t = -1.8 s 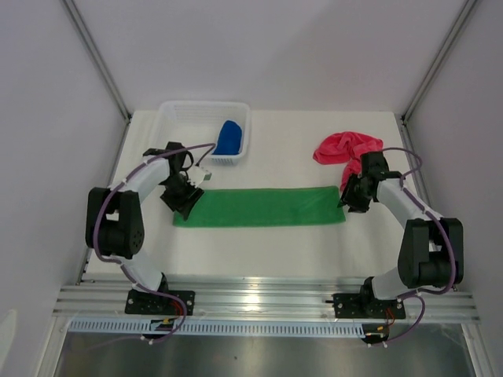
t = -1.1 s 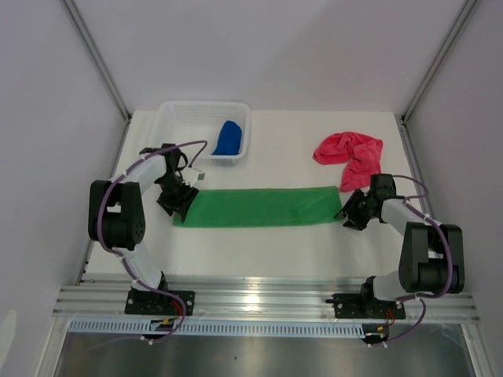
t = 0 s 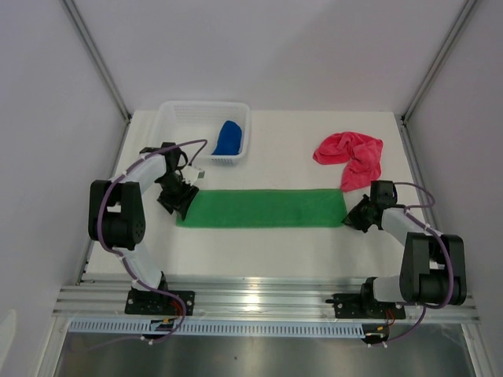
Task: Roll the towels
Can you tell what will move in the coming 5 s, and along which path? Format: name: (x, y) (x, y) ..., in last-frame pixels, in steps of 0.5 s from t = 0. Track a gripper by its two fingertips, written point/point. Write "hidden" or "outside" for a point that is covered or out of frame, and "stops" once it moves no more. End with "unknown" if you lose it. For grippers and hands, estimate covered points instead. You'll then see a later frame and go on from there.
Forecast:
green towel: (262, 208) (288, 215) (269, 213) (257, 214) (246, 216) stops
robot's left gripper: (174, 214)/(184, 219) (178, 211)/(188, 216) (192, 214)/(201, 217) (201, 217)/(209, 218) (210, 220)/(215, 220) (209, 219)/(214, 219) (190, 209)/(200, 210) (204, 206)/(212, 209) (208, 208)/(213, 209) stops
robot's right gripper: (344, 221)/(344, 221) (376, 217)/(376, 217) (292, 188)/(292, 188) (243, 198)/(243, 198) (225, 205)/(225, 205) (210, 215)/(211, 215) (207, 224)/(219, 219) (276, 216)/(283, 216) (280, 225)/(289, 226) (281, 226)/(292, 228) (276, 231)/(286, 232)

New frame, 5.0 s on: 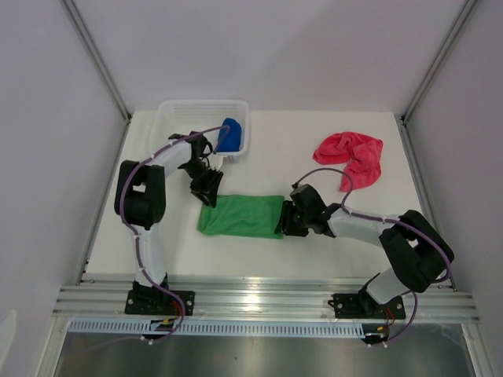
green towel: (242, 216) (248, 220) (258, 223) (261, 226) (262, 226) (263, 226) (264, 226) (265, 227) stops
robot's left gripper: (210, 205)/(215, 206) (216, 213)/(216, 213) (216, 210)/(217, 211) (226, 211)/(232, 214) (231, 210)/(235, 212) (234, 213)/(234, 213) (229, 203)/(229, 203) (223, 202)/(230, 206) (218, 223)/(226, 229) (227, 233)/(234, 237) (231, 242)/(231, 242)
robot's right gripper: (276, 231)/(285, 233) (287, 237)/(287, 237) (295, 241)/(295, 241) (299, 245)/(299, 245) (299, 245)/(299, 245) (302, 246)/(302, 246) (306, 245)/(306, 245) (304, 246)/(307, 246) (301, 212)/(312, 214) (296, 212)/(306, 213) (304, 213)/(304, 213)

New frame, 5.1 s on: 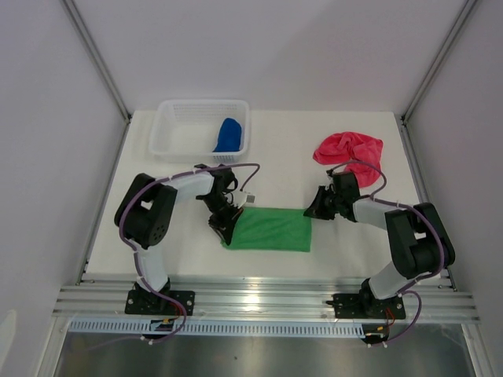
green towel: (268, 229) (267, 230) (265, 231) (264, 233) (263, 237) (263, 238) (263, 239) (263, 239) (275, 229) (287, 218) (287, 218)
robot's left gripper: (229, 244)/(229, 244) (223, 241)/(228, 244) (218, 231)/(225, 235) (219, 230)/(227, 234) (209, 214)/(218, 217) (200, 218)/(210, 221) (199, 217)/(209, 220) (200, 218)/(209, 220) (203, 214)/(211, 217) (242, 221)/(246, 231) (277, 249)/(271, 265)
robot's right gripper: (306, 214)/(306, 214) (304, 215)/(313, 218) (302, 233)/(312, 237) (302, 247)/(302, 247) (296, 231)/(312, 232) (249, 209)/(259, 198) (236, 212)/(241, 201) (237, 212)/(237, 211) (280, 194)/(280, 194) (296, 180)/(301, 182) (318, 174)/(328, 178)

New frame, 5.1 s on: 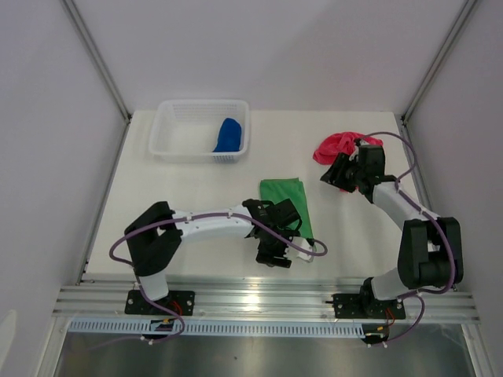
green towel: (287, 218) (287, 218) (276, 218) (274, 218) (271, 219) (269, 225) (268, 238) (268, 235) (268, 230) stops
robot's left gripper: (278, 249)/(272, 266) (274, 249)/(272, 257) (255, 245)/(255, 245) (249, 245)/(249, 245) (248, 245)/(248, 245) (246, 249)/(246, 249) (244, 252)/(244, 252) (253, 220)/(253, 220) (253, 214)/(253, 214) (256, 212)/(256, 213) (257, 212)/(258, 213)
robot's right gripper: (322, 178)/(332, 183) (326, 187)/(337, 190) (314, 204)/(324, 199) (290, 263)/(293, 244) (285, 261)/(287, 243) (284, 252)/(284, 252) (288, 250)/(288, 250) (293, 226)/(293, 226) (293, 220)/(297, 214) (289, 206)/(297, 199) (289, 209)/(298, 206)

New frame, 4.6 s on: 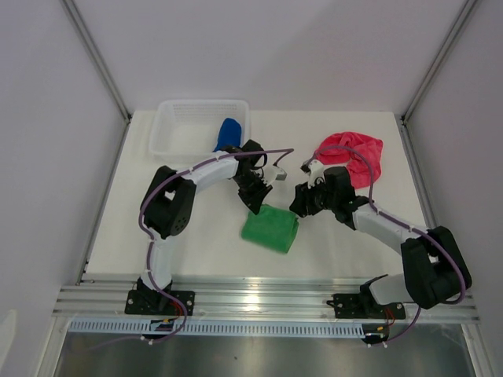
robot's left gripper: (257, 212)/(257, 213) (257, 213)/(257, 214) (253, 221)/(253, 222) (256, 218)/(257, 218) (249, 214)/(251, 216) (249, 212)/(253, 216) (247, 215)/(250, 217) (248, 216)/(248, 216) (249, 216)/(249, 216) (252, 208)/(252, 208) (249, 200)/(255, 206)
robot's right gripper: (290, 208)/(299, 202) (292, 210)/(301, 208) (303, 234)/(304, 234) (289, 223)/(289, 224) (294, 202)/(306, 203) (280, 203)/(287, 201) (280, 208)/(285, 206) (282, 210)/(285, 209) (284, 206)/(284, 206) (290, 207)/(290, 207) (289, 203)/(296, 202)

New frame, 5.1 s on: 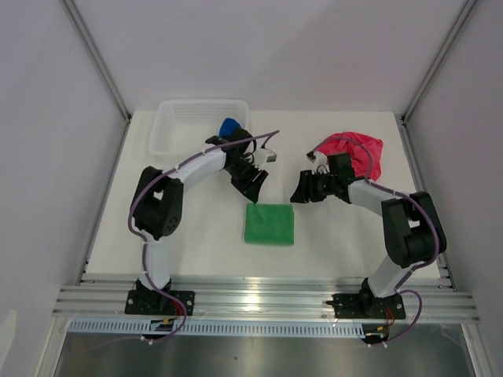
green towel: (270, 225) (270, 225) (270, 225) (268, 225) (265, 226) (262, 228) (262, 228) (264, 229) (268, 231) (269, 238) hidden
robot's left gripper: (249, 195)/(256, 201) (258, 211)/(260, 226) (254, 232)/(252, 253) (255, 238)/(255, 239) (249, 231)/(249, 231) (247, 237)/(247, 237) (247, 236)/(247, 236) (247, 231)/(246, 239) (248, 234)/(248, 244) (248, 240)/(248, 243) (250, 219)/(254, 226)
robot's right gripper: (291, 199)/(299, 198) (301, 197)/(310, 195) (303, 207)/(311, 204) (302, 209)/(310, 206) (294, 229)/(302, 214) (278, 241)/(281, 222) (273, 238)/(273, 237) (276, 233)/(276, 233) (279, 232)/(279, 232) (280, 236)/(280, 235) (287, 226)/(287, 226)

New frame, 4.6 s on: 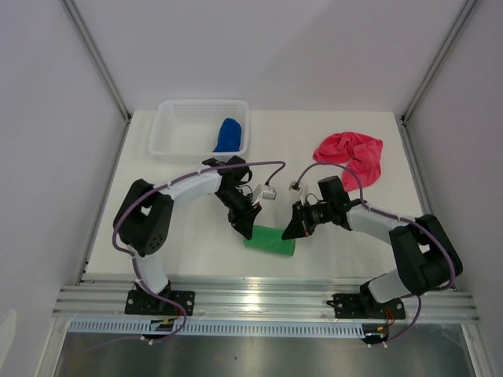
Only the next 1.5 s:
robot's left gripper: (250, 235)/(251, 238) (248, 216)/(252, 224) (267, 202)/(267, 219) (277, 218)/(269, 238)
robot's right gripper: (283, 236)/(283, 236) (286, 225)/(286, 225) (286, 221)/(286, 221) (285, 221)/(285, 221)

